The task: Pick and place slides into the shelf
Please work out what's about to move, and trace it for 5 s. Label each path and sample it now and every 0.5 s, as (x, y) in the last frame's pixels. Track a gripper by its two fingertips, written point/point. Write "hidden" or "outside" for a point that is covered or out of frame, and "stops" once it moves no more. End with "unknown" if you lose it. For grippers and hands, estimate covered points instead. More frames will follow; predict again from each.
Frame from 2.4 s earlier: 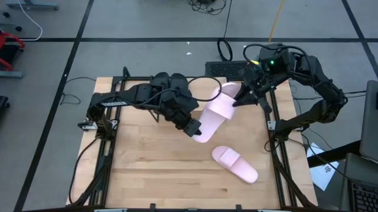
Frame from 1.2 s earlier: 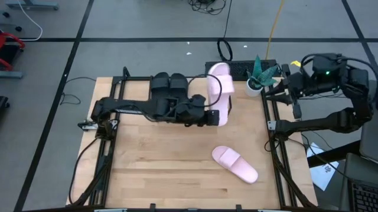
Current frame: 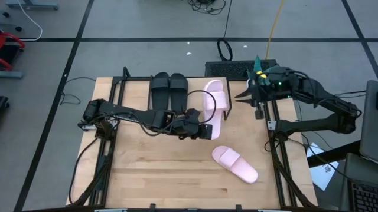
pink slide sandal: (213, 110) (217, 103) (220, 97) (217, 97) (218, 97) (218, 97) (220, 96) (221, 95) (217, 94) (207, 92) (202, 91)
robot's left gripper: (210, 132)/(212, 132) (214, 124)/(216, 124) (221, 120)/(222, 120) (221, 119)/(222, 118) (221, 119)/(222, 119) (222, 120)/(223, 119) (223, 121)/(224, 121) (222, 122)/(225, 121) (217, 141)/(223, 140) (190, 149)/(196, 150) (171, 147)/(179, 149)
robot's right gripper: (235, 100)/(235, 98) (241, 99)/(241, 96) (241, 96)/(242, 90) (229, 97)/(229, 91) (221, 94)/(221, 88) (219, 94)/(219, 88) (220, 86)/(220, 86) (222, 83)/(222, 83) (224, 81)/(224, 81) (208, 83)/(208, 83) (202, 82)/(202, 82)

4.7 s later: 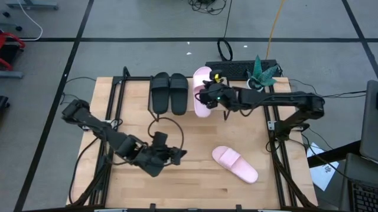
robot's left gripper: (181, 150)/(188, 152) (170, 145)/(177, 147) stops
robot's right gripper: (204, 81)/(204, 81) (203, 80)/(203, 80) (200, 80)/(200, 80) (199, 82)/(199, 82) (199, 81)/(199, 81) (198, 81)/(198, 81) (198, 82)/(198, 82) (197, 84)/(197, 82) (197, 86)/(198, 81) (195, 89)/(196, 82) (204, 92)/(206, 83)

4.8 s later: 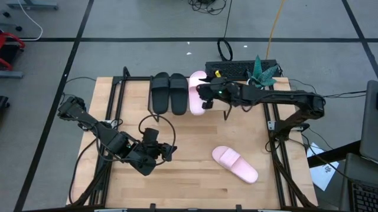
pink slide sandal: (234, 164) (234, 164) (234, 164) (234, 164) (234, 164) (235, 165) (238, 160) (229, 136) (218, 106) (216, 88) (213, 91)
robot's left gripper: (170, 145)/(178, 147) (170, 143)/(178, 145) (171, 143)/(178, 145) (171, 145)/(178, 147) (170, 146)/(177, 149) (170, 146)/(177, 149) (170, 146)/(177, 149) (170, 146)/(177, 149) (166, 142)/(174, 146) (150, 127)/(158, 131) (138, 119)/(146, 122)
robot's right gripper: (197, 87)/(199, 79) (223, 118)/(221, 109) (246, 151)/(240, 144) (241, 166)/(236, 159) (237, 165)/(233, 159) (233, 161)/(231, 159) (236, 155)/(236, 155) (232, 120)/(232, 120) (225, 91)/(225, 91) (219, 77)/(219, 77) (216, 80)/(216, 80)

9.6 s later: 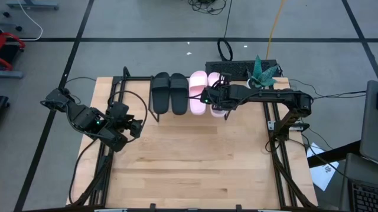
robot's right gripper: (219, 86)/(219, 86) (219, 84)/(219, 84) (217, 84)/(217, 84) (215, 86)/(216, 82) (216, 85)/(218, 79) (218, 84)/(221, 77) (215, 90)/(217, 83) stops

